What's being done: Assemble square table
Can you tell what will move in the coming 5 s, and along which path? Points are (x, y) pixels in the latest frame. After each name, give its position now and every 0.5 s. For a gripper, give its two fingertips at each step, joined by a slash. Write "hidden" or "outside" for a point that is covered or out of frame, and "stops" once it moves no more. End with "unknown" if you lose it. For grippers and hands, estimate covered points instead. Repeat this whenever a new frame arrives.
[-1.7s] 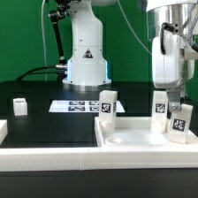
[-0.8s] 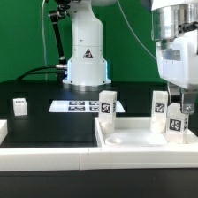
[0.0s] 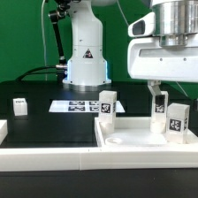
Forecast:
gripper: (165, 104)/(196, 109) (160, 108)/(196, 110) (169, 108)/(186, 109) (169, 108)/(184, 110) (170, 107)/(180, 109) (176, 107)/(179, 110) (178, 107)/(177, 110) (174, 104)/(182, 112) (167, 105)/(188, 111) (164, 104)/(196, 111) (158, 106)/(196, 109)

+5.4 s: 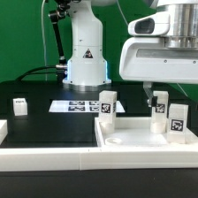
white table leg: (177, 125) (176, 125) (175, 125) (176, 125) (176, 125) (176, 125) (172, 125) stops
white square tabletop: (143, 135) (142, 135) (141, 135) (141, 135) (141, 134) (141, 133) (139, 133) stops
gripper: (158, 106)/(196, 109) (168, 107)/(186, 108) (170, 106)/(185, 109) (173, 106)/(184, 109) (177, 106)/(182, 109) (179, 107)/(179, 110) (177, 107)/(176, 110) (166, 92)/(176, 100) (162, 92)/(173, 99) (138, 88)/(155, 95) (132, 89)/(148, 96)

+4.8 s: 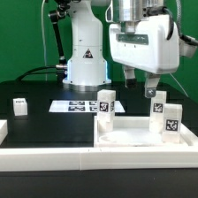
gripper: (133, 88)/(148, 95) (120, 90)/(146, 96) (100, 91)/(134, 94) (94, 92)/(131, 93) (51, 90)/(84, 90) (49, 90)/(82, 89) (29, 93)/(58, 93) (12, 95)/(40, 97) outside/(25, 96) (5, 100)/(32, 98) (7, 107)/(34, 104)

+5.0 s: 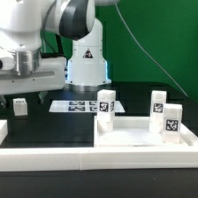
white table leg: (20, 107) (20, 107) (20, 107) (20, 107) (20, 107) (20, 107) (27, 104) (33, 100) (38, 97) (44, 96) (50, 96)
gripper: (7, 107)/(34, 104) (8, 111)/(34, 108) (7, 112)/(33, 109) (6, 109)/(32, 109) (6, 108)/(32, 107) (11, 110)/(32, 109) (17, 109)/(28, 109) (29, 98)/(41, 98) (28, 100)/(40, 101) (39, 88)/(52, 89) (40, 92)/(53, 94)

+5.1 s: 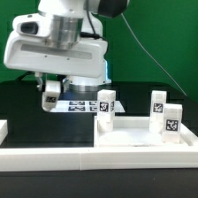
white table leg: (51, 96) (57, 96) (56, 93) (65, 94) (80, 94) (94, 91) (93, 94) (106, 97) (106, 99) (108, 105) (101, 106)
gripper: (43, 92)/(56, 93) (50, 88)/(64, 90) (52, 83)/(66, 85) (62, 83)/(77, 86) (72, 85)/(87, 86) (87, 79)/(103, 79) (86, 82)/(102, 83) (97, 86)/(114, 85) (96, 87)/(113, 87) (100, 96)/(117, 94) (87, 95)/(104, 96)

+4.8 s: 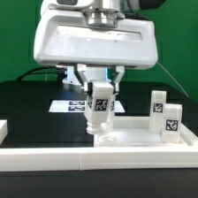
white table leg: (98, 106) (105, 106) (103, 109) (107, 111) (109, 111) (106, 112) (106, 114) (108, 114) (110, 113) (112, 113) (112, 115)
gripper: (90, 94)/(107, 95) (96, 96)/(112, 95) (94, 99)/(111, 98) (102, 101)/(118, 100) (100, 101)/(116, 100) (98, 102)/(114, 101) (97, 103)/(114, 103) (102, 104)/(119, 103) (101, 103)/(117, 103) (104, 100)/(121, 100) (103, 105)/(120, 105)

